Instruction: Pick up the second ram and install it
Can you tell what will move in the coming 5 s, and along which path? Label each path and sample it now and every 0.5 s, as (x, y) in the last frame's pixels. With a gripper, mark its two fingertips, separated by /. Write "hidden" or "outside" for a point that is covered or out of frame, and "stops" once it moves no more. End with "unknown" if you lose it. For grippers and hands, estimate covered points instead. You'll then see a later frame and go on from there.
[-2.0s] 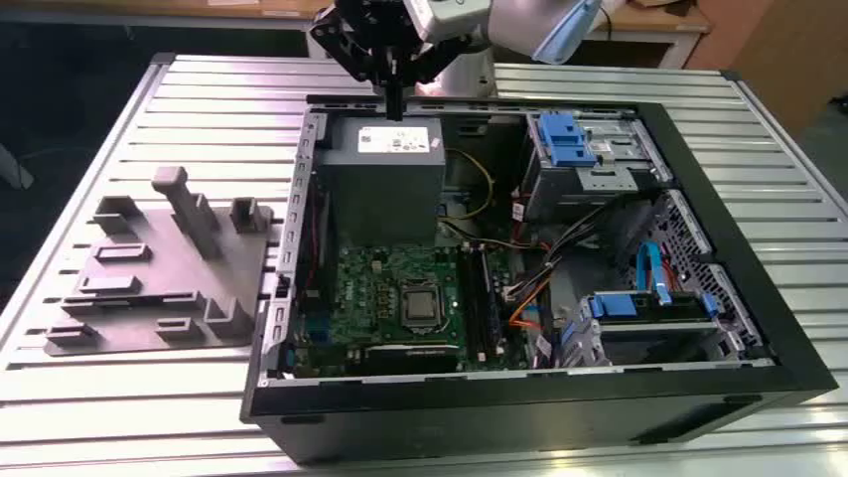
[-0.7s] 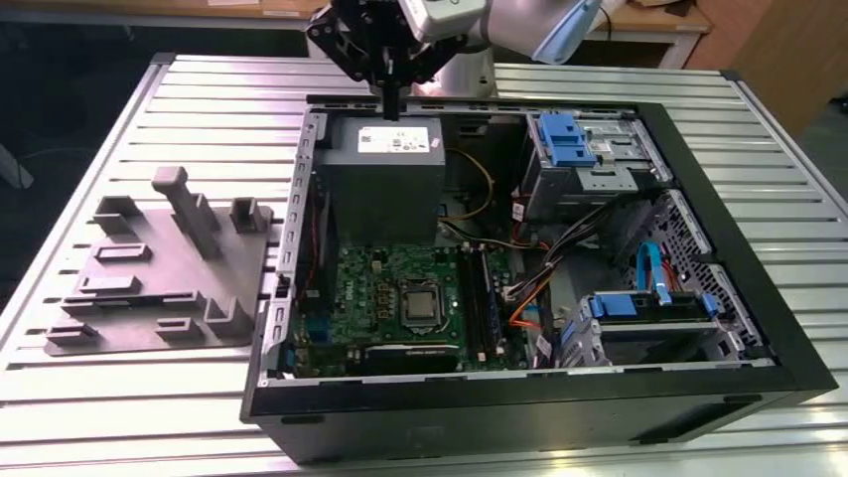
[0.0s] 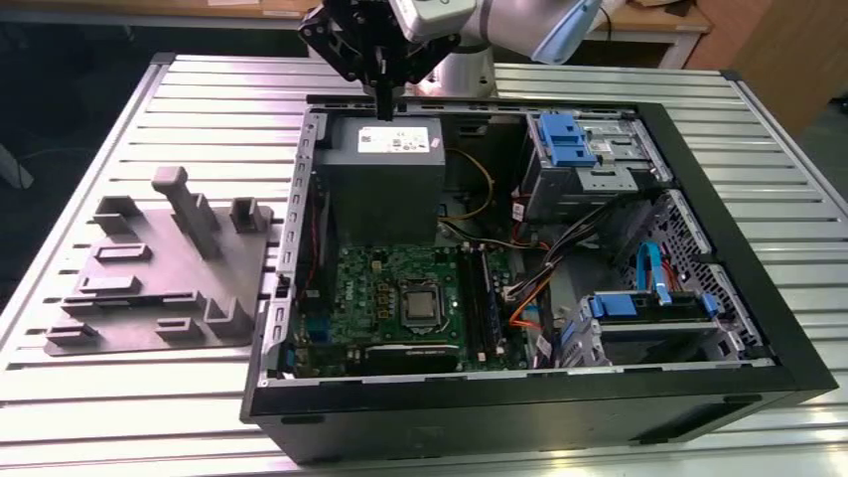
gripper: (387, 124)/(387, 124) (381, 124)/(381, 124) (375, 124)/(374, 124) (369, 125)/(369, 125) (362, 125)/(362, 125) (353, 125)/(353, 125) (347, 125)/(347, 125) (342, 125)/(341, 125) (333, 125)/(333, 125) (323, 126)/(323, 126) (313, 126)/(313, 126)

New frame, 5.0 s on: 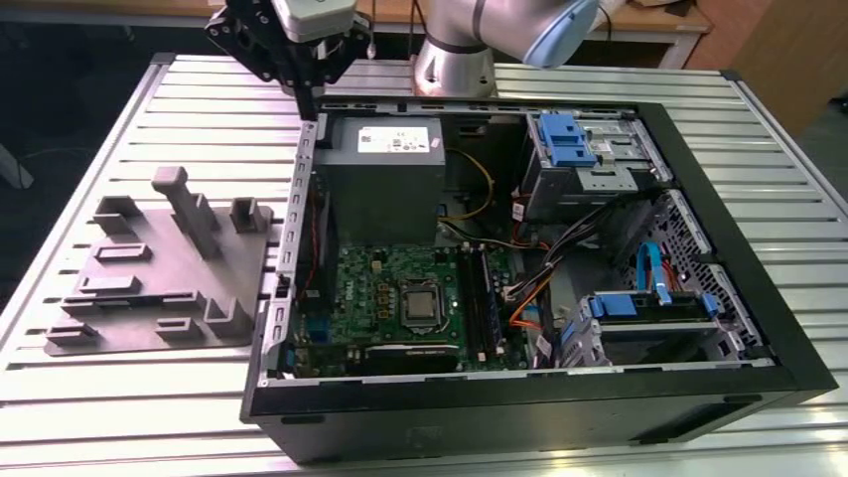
gripper: (313, 126)/(313, 126) (300, 126)/(300, 126) (286, 127)/(286, 127) (272, 128)/(272, 128) (253, 129)/(253, 129) (235, 130)/(235, 130) (220, 132)/(220, 132) (209, 136)/(209, 136) (202, 140)/(202, 140) (195, 142)/(195, 142) (193, 145)/(193, 145)

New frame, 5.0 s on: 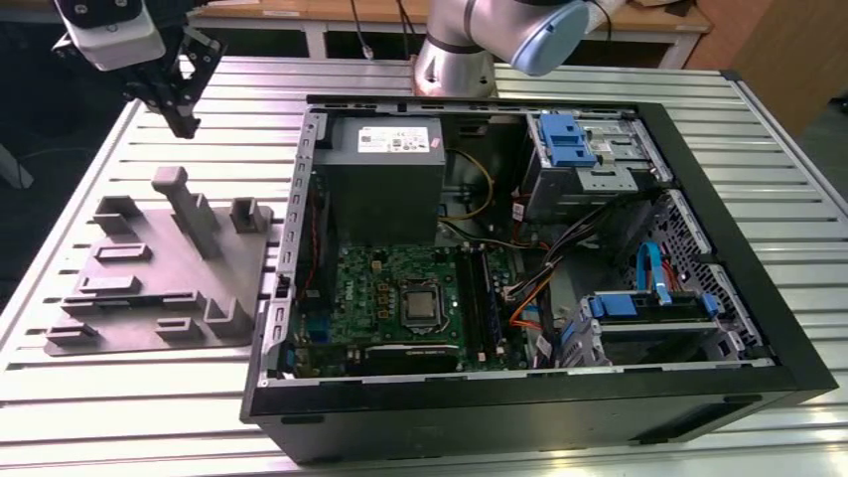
gripper: (193, 145)/(193, 145) (191, 148)/(191, 148) (188, 150)/(188, 150) (187, 153)/(187, 153) (186, 156)/(185, 156) (184, 161)/(184, 161) (182, 165)/(182, 165) (180, 170)/(180, 170) (173, 174)/(173, 174) (164, 179)/(163, 179) (154, 185)/(154, 185)

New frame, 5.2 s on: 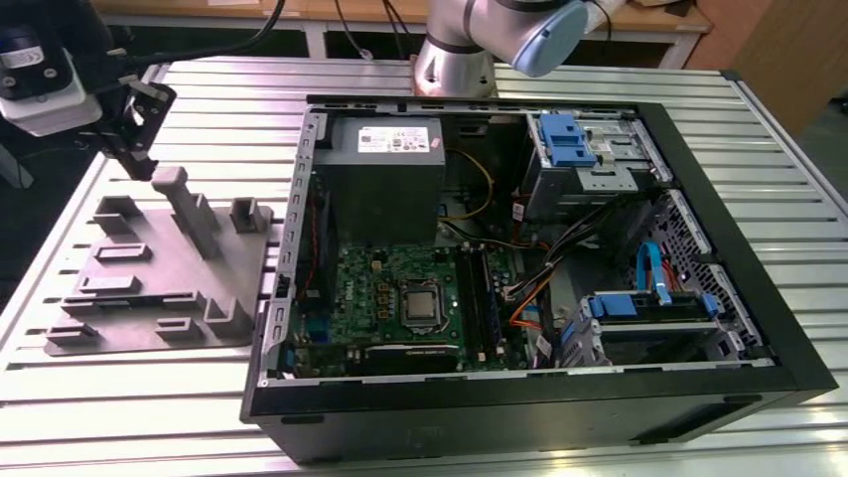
gripper: (151, 188)/(151, 188) (143, 193)/(142, 193) (135, 200)/(134, 200) (127, 207)/(127, 207) (119, 214)/(119, 214) (113, 222)/(113, 222) (107, 231)/(107, 231) (101, 238)/(101, 238) (102, 244)/(102, 244) (106, 248)/(106, 248) (107, 249)/(107, 249)

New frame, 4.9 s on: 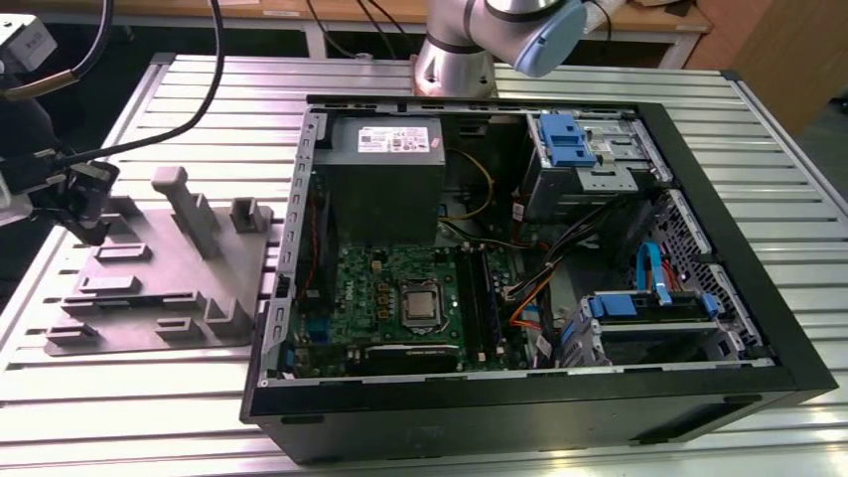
gripper: (107, 249)/(107, 249) (108, 249)/(107, 249) (111, 251)/(111, 251) (115, 256)/(115, 256) (116, 261)/(116, 261) (116, 267)/(116, 267) stops

